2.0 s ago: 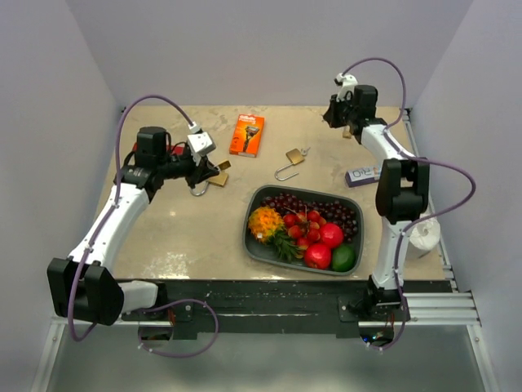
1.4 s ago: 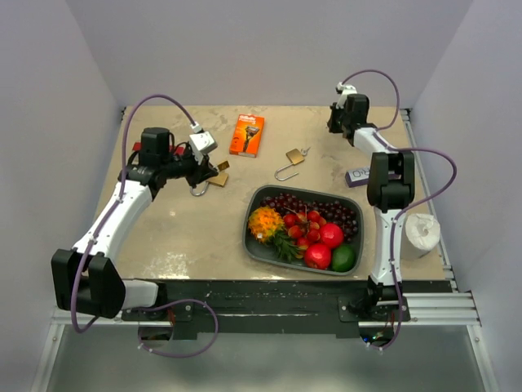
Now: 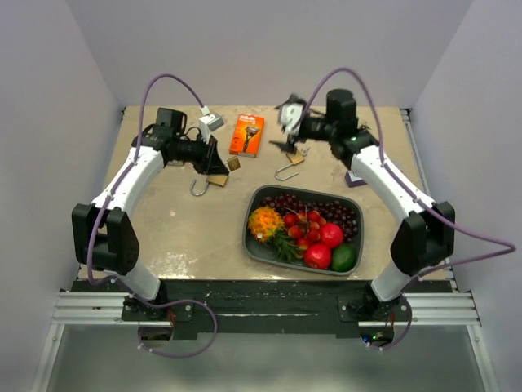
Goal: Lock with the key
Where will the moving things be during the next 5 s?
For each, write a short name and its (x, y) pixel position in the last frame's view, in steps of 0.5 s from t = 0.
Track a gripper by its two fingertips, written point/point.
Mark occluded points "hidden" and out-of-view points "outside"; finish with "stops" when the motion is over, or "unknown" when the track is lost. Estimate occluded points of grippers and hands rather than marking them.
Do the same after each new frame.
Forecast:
small brass padlock: (232, 165) (235, 173) (235, 178) (235, 177) hidden hidden hidden hidden hidden hidden (316, 134)
robot's left gripper: (228, 171)/(229, 172) (233, 180)/(233, 180) (233, 186)/(233, 186) (231, 184)/(234, 186) (163, 126)/(185, 134) (161, 128)/(185, 132) (163, 131)/(186, 134) (164, 133)/(186, 136) (165, 136)/(187, 138) (165, 136)/(187, 139) (165, 131)/(187, 135)
robot's right gripper: (271, 141)/(276, 109) (245, 187)/(236, 161) (239, 187)/(233, 170) (238, 182)/(235, 171) (271, 128)/(278, 120) (302, 134)/(310, 132) (311, 136)/(320, 135) (313, 135)/(322, 134) (311, 135)/(320, 134) (304, 136)/(324, 134) (292, 108)/(311, 91)

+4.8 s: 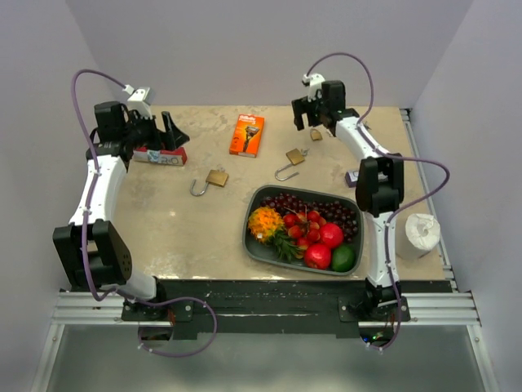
large long-shackle brass padlock: (290, 164) (290, 164) (289, 164) (286, 163) (285, 158) (285, 158) (285, 158) (285, 158) (284, 158) (282, 157) (273, 154)
larger silver keys on ring: (305, 151) (305, 151) hidden (305, 157) (305, 160) (305, 162) (305, 162) (305, 162) (305, 163) (302, 163) (293, 164)
robot's left gripper: (166, 135)/(188, 137) (168, 126)/(189, 135) (177, 131)/(194, 142) (178, 133)/(195, 144) (178, 135)/(195, 146) (178, 136)/(195, 146) (173, 134)/(192, 142) (163, 134)/(186, 137) (161, 128)/(184, 136) (167, 129)/(188, 142) (173, 129)/(192, 147)
robot's right gripper: (295, 122)/(317, 114) (296, 140)/(299, 114) (297, 167)/(293, 144) (285, 174)/(282, 150) (275, 163)/(278, 141) (290, 162)/(298, 143) (291, 164)/(300, 146) (288, 165)/(296, 151) (291, 164)/(297, 154) (290, 164)/(297, 155) (276, 157)/(283, 149)

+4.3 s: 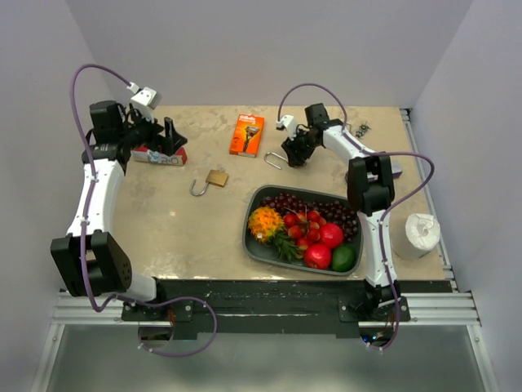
large long-shackle brass padlock: (284, 158) (277, 154) (245, 169) (228, 184) (230, 185) (224, 181) (220, 177) (222, 175) (222, 173) (221, 172) (218, 175)
larger silver keys on ring: (305, 163) (297, 163) (271, 176) (256, 188) (258, 189) (248, 181) (240, 174) (243, 172) hidden hidden hidden
robot's left gripper: (163, 128)/(186, 139) (171, 130)/(191, 146) (189, 138)/(202, 164) (215, 161)/(217, 186) (227, 175)/(228, 188) (223, 184)/(223, 186) (211, 175)/(212, 177) (214, 177)/(215, 179) (215, 173)/(216, 175) (216, 172)/(216, 174) (203, 165)/(210, 186)
robot's right gripper: (291, 164)/(297, 154) (282, 161)/(289, 153) (247, 163)/(250, 155) (242, 187)/(242, 178) (243, 190)/(242, 182) (238, 187)/(236, 176) (251, 167)/(248, 142) (240, 185)/(233, 161) (234, 185)/(230, 170) (230, 178)/(230, 174) (230, 181)/(229, 178)

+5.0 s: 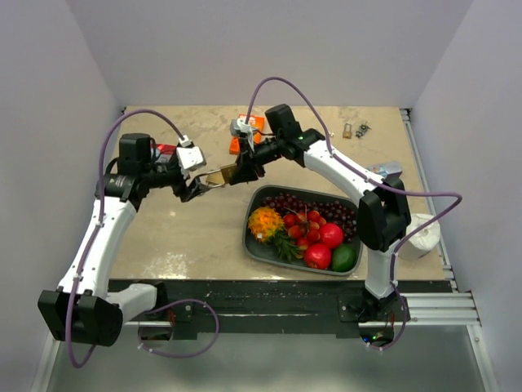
large long-shackle brass padlock: (218, 176) (218, 171) (220, 167) (221, 166) (222, 165) (223, 163) (225, 161) (225, 160) (223, 162) (218, 163) (213, 156)
robot's left gripper: (202, 166)/(210, 187) (200, 166)/(209, 188) (205, 173)/(209, 182) (209, 168)/(212, 175) (212, 170)/(213, 172) (214, 170)/(215, 172) (220, 168)/(221, 170) (231, 165)/(232, 167) (229, 172)/(230, 173) (224, 169)/(226, 175) (217, 157)/(226, 178)
robot's right gripper: (230, 181)/(230, 178) (231, 175)/(230, 172) (231, 174)/(230, 170) (232, 170)/(231, 166) (233, 171)/(232, 167) (232, 170)/(231, 166) (232, 169)/(231, 165) (232, 168)/(230, 164) (232, 173)/(230, 171) (229, 173)/(227, 171) (228, 172)/(226, 172)

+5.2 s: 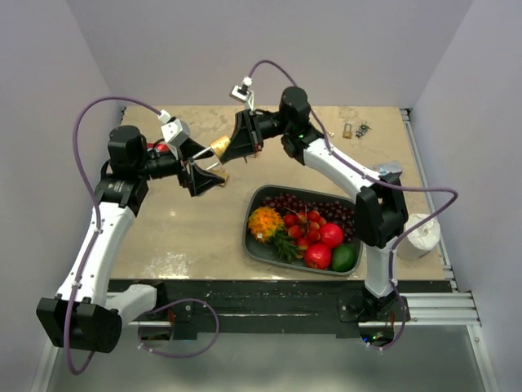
large long-shackle brass padlock: (211, 154) (214, 161) (206, 153) (202, 158) (205, 159) (210, 161) (214, 161) (215, 157) (216, 165) (216, 172) (217, 172)
larger silver keys on ring: (245, 158) hidden (240, 165) (235, 169) hidden hidden hidden hidden hidden (243, 170) (243, 170)
robot's left gripper: (213, 153)/(224, 178) (194, 155)/(207, 178) (180, 157)/(188, 175) (184, 165)/(185, 168) (192, 168)/(192, 169) (203, 170)/(204, 172) (209, 169)/(209, 171) (214, 166)/(214, 168) (209, 174)/(209, 175) (209, 178)/(209, 179) (209, 179)/(209, 180)
robot's right gripper: (221, 159)/(220, 159) (226, 166)/(225, 164) (214, 161)/(214, 159) (211, 165)/(210, 162) (212, 167)/(211, 164) (219, 170)/(218, 166) (219, 171)/(217, 166) (216, 166)/(214, 161) (226, 185)/(224, 170) (242, 172)/(242, 161) (242, 167)/(242, 165)

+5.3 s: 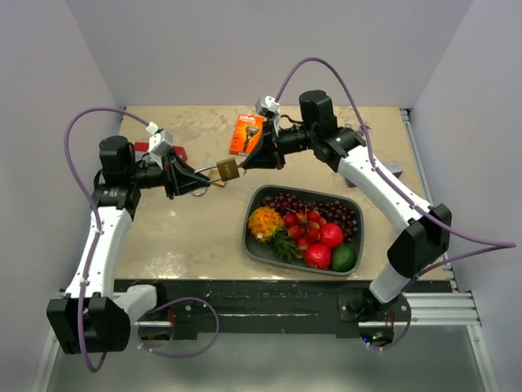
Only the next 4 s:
large long-shackle brass padlock: (217, 172) (211, 166) (210, 164) (208, 164) (212, 170) (221, 178) (232, 182) stops
larger silver keys on ring: (243, 169) (295, 145) (318, 159) (331, 166) (335, 168) stops
robot's left gripper: (209, 179)/(209, 180) (204, 173)/(204, 174) (203, 171)/(203, 172) (202, 172)/(203, 173) (202, 176)/(203, 177) (221, 188)/(222, 189) (226, 190)/(227, 190) stops
robot's right gripper: (244, 164)/(244, 163) (298, 141)/(298, 140) (325, 156)/(325, 156) (332, 166)/(332, 166) (328, 161)/(341, 156) (288, 144)/(304, 119) (252, 201)/(249, 168) (244, 196)/(243, 168) (243, 193)/(242, 173)

